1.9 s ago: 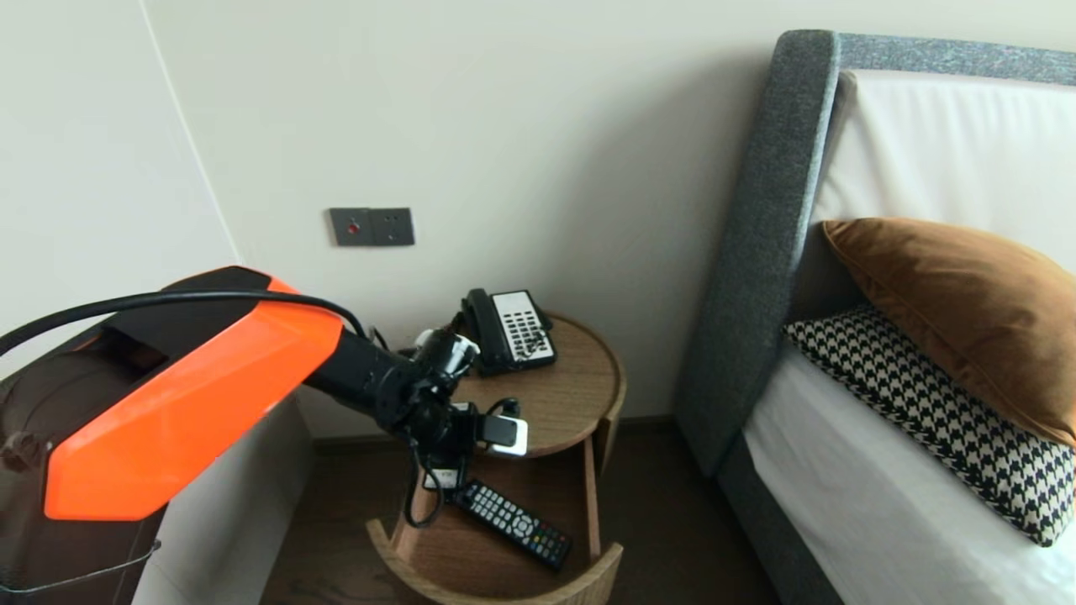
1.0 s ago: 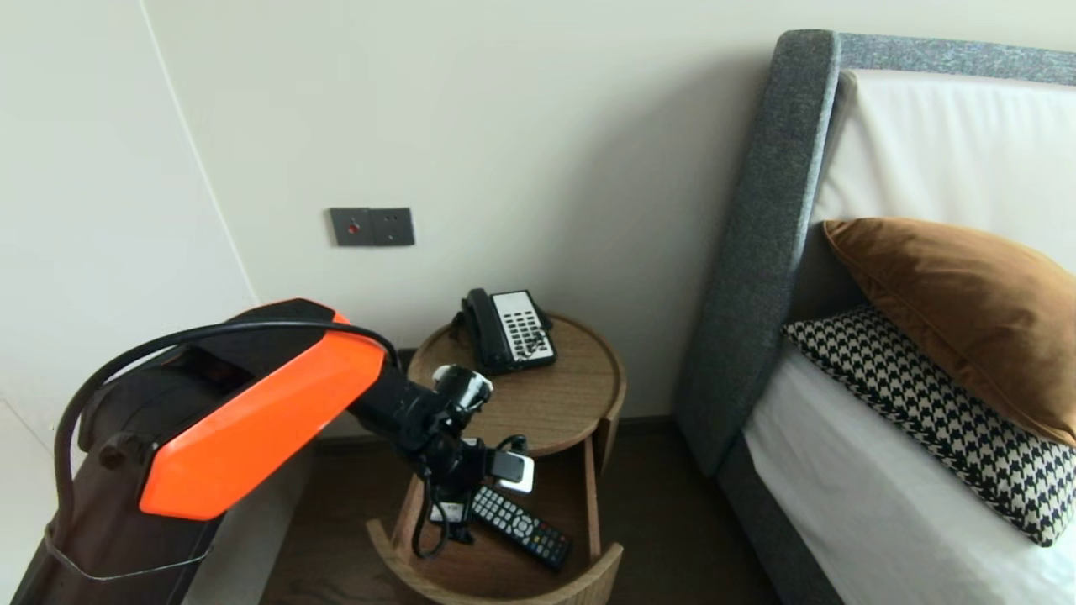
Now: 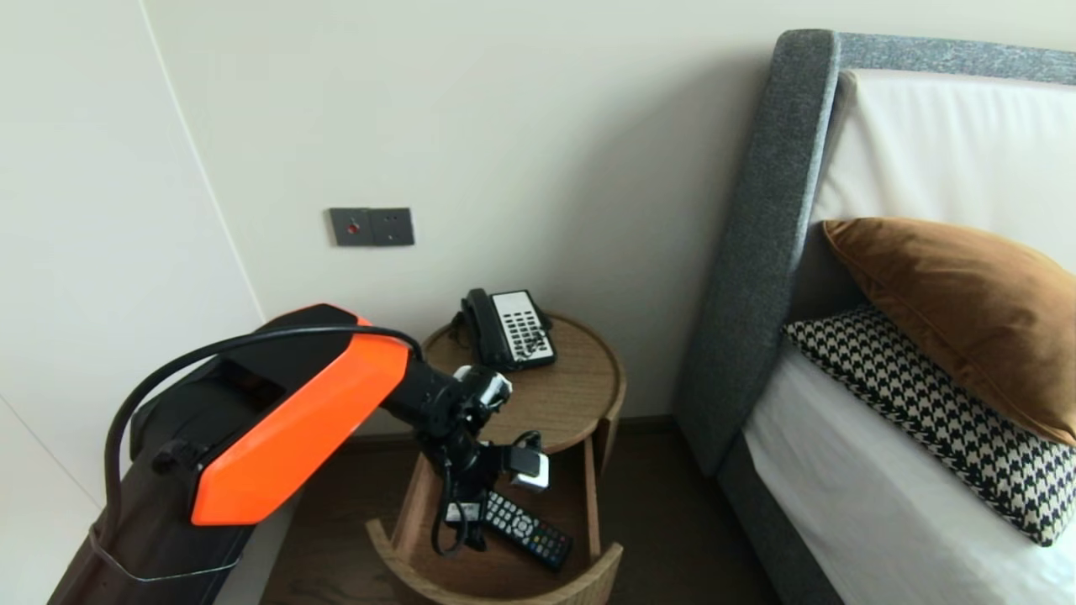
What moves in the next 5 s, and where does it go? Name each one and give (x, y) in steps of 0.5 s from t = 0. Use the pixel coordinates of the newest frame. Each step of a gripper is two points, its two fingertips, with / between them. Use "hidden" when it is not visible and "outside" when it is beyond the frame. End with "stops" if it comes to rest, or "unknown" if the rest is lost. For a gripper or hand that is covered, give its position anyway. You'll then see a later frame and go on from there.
black remote control: (511, 521) (511, 521) (511, 521) (513, 517) (514, 508) (515, 498) stops
wooden drawer with curved front: (498, 528) (498, 528) (498, 528) (497, 524) (495, 515) (494, 506) stops
robot's left gripper: (495, 477)/(486, 547) (495, 472)/(489, 542) (496, 471)/(489, 542) (497, 468)/(491, 538) (499, 464)/(493, 534) (506, 456)/(501, 525) (518, 455)/(505, 528) (523, 446)/(502, 520) (527, 434)/(502, 501) (516, 443)/(488, 510) (522, 437)/(495, 504)

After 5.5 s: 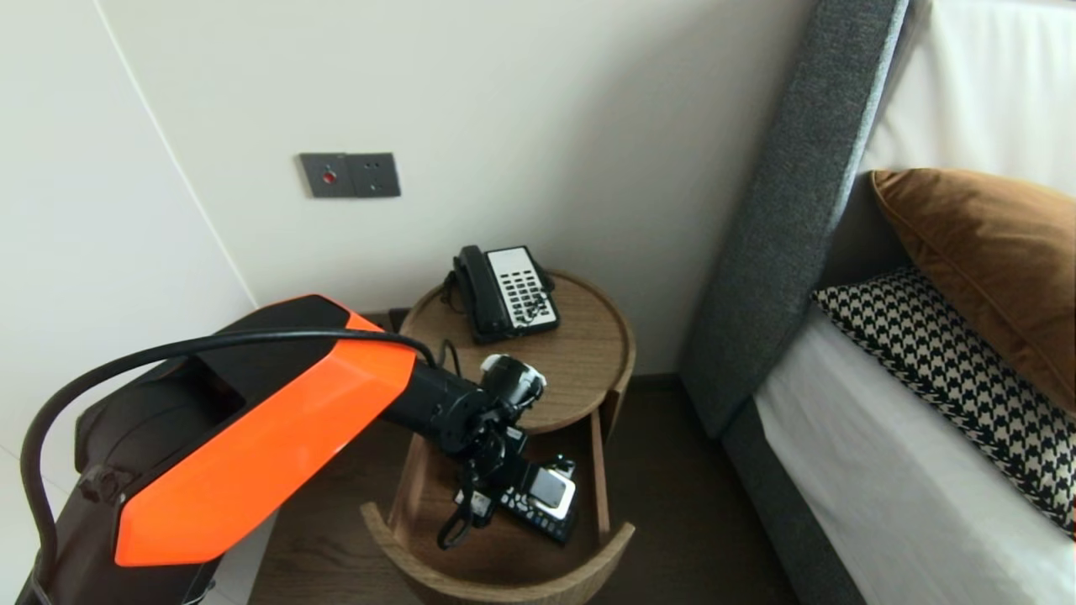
robot's left gripper: (525, 453)/(494, 521) (526, 458)/(492, 527) (531, 463)/(496, 528) (525, 471)/(488, 536) (521, 469)/(485, 534) (511, 460)/(471, 521) (514, 463)/(474, 524) (522, 470)/(481, 532) stops

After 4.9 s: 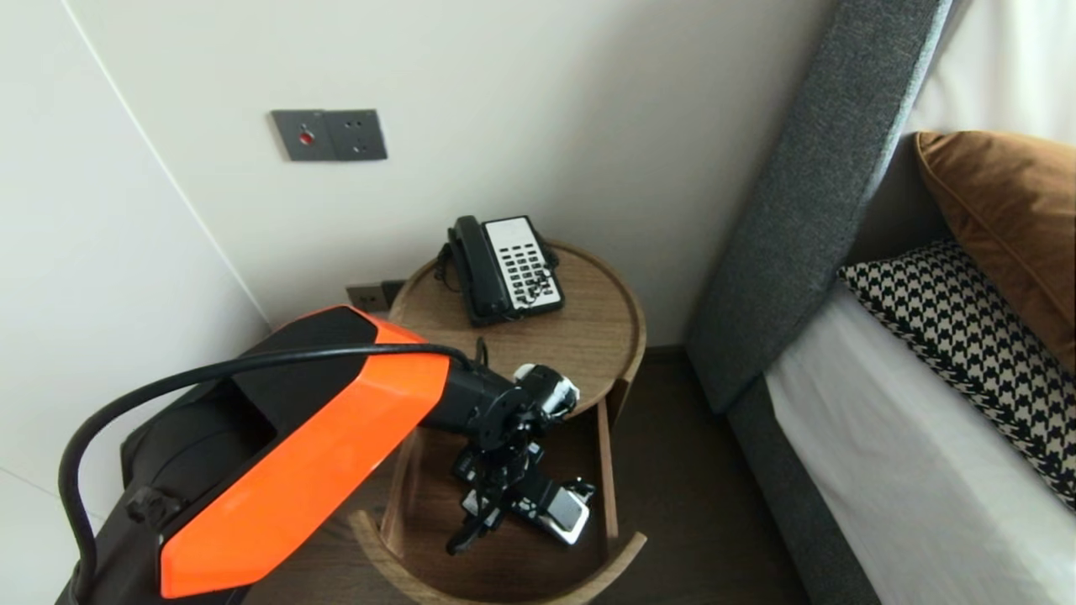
black remote control: (516, 499) (516, 499) (516, 494) (514, 492) (513, 491) (511, 488) (510, 477) (505, 467) (490, 453) (473, 437) hidden
robot's left gripper: (531, 467)/(490, 531) (531, 463)/(493, 530) (539, 457)/(505, 526) (531, 469)/(503, 526) (526, 479)/(510, 513) (529, 470)/(512, 504) (527, 458)/(511, 494) (522, 449)/(505, 486) (518, 437)/(500, 476) (517, 429)/(500, 468) (501, 432)/(482, 473)

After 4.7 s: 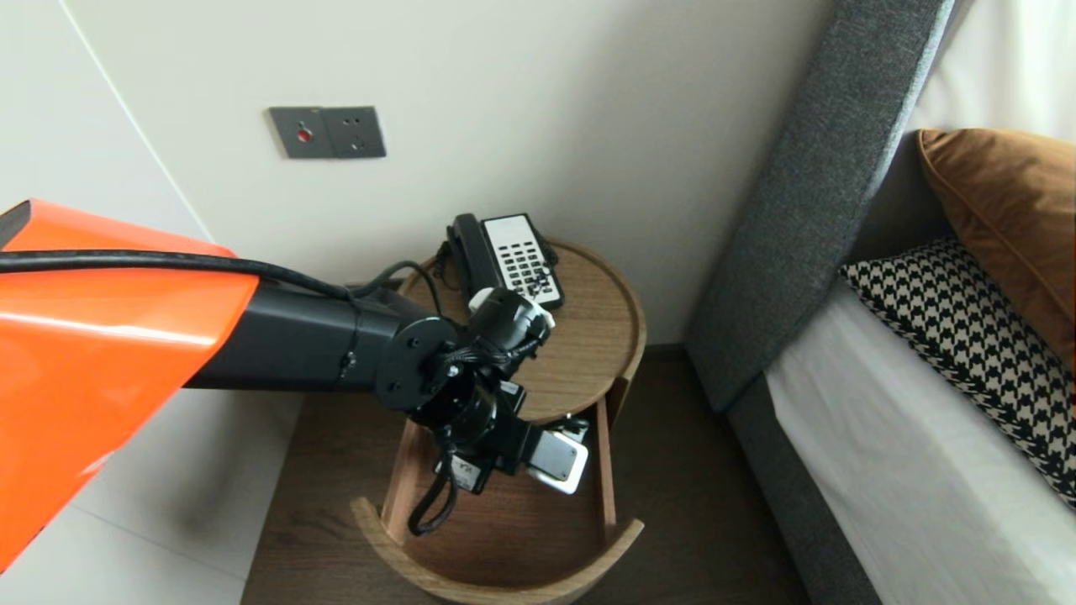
black remote control: (466, 429) hidden hidden hidden hidden (474, 341) (487, 359) (491, 364) stops
robot's left gripper: (511, 427)/(493, 467) (492, 434)/(473, 476) (475, 419)/(456, 463) (469, 347)/(455, 390) (471, 309)/(460, 349) (485, 333)/(472, 369) (496, 339)/(489, 375) (501, 348)/(495, 383) (506, 347)/(502, 381) stops

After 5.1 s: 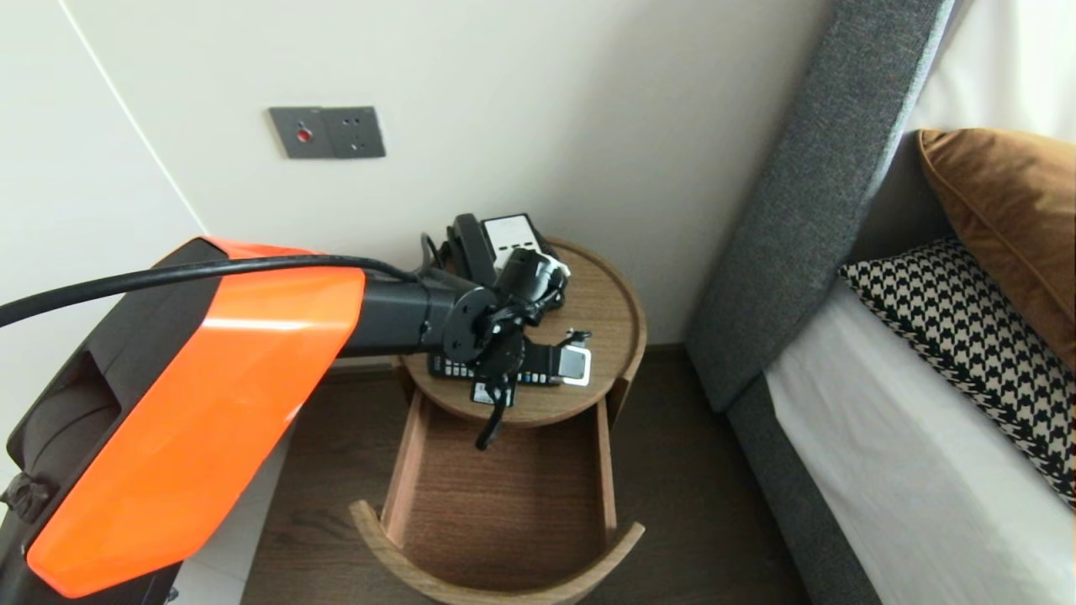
robot's left gripper: (508, 347)/(504, 382) (510, 337)/(502, 393) (493, 310)/(483, 380) (420, 354)/(419, 356) (363, 474)/(362, 476) (360, 554)/(360, 556) outside outside outside outside (450, 592)/(452, 593)

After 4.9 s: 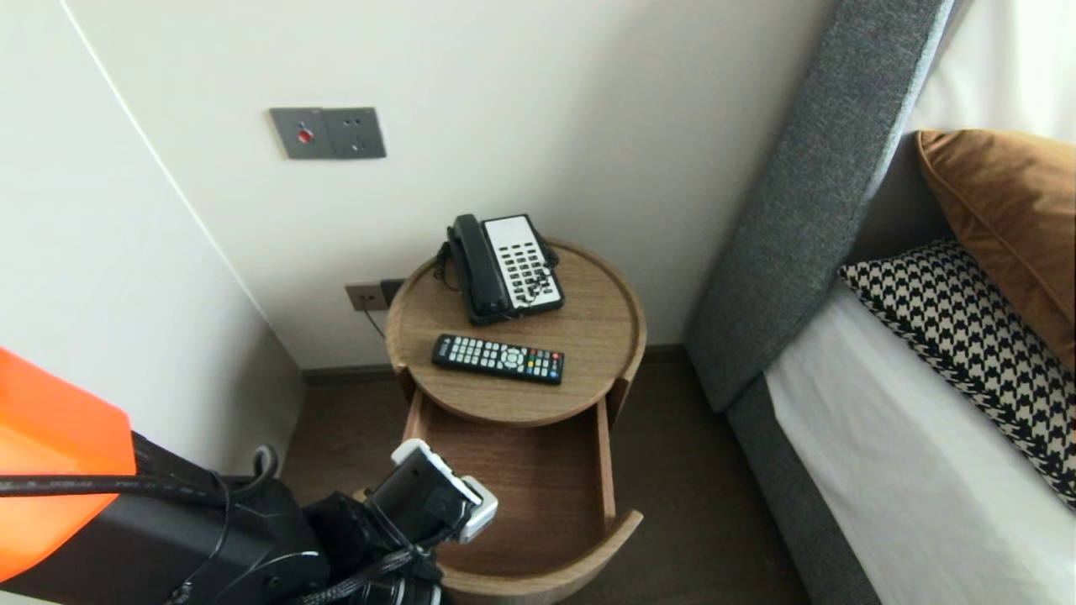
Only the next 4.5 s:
wooden drawer with curved front: (503, 494) (506, 459) (508, 427) (510, 398) (511, 382) stops
robot's left gripper: (447, 603)/(448, 603) (461, 546)/(463, 547) (453, 499)/(455, 499) (466, 460)/(467, 461) (478, 436)/(479, 436) (473, 431)/(475, 431) (428, 402)/(430, 402) (267, 359)/(269, 359) (12, 445)/(15, 445) outside

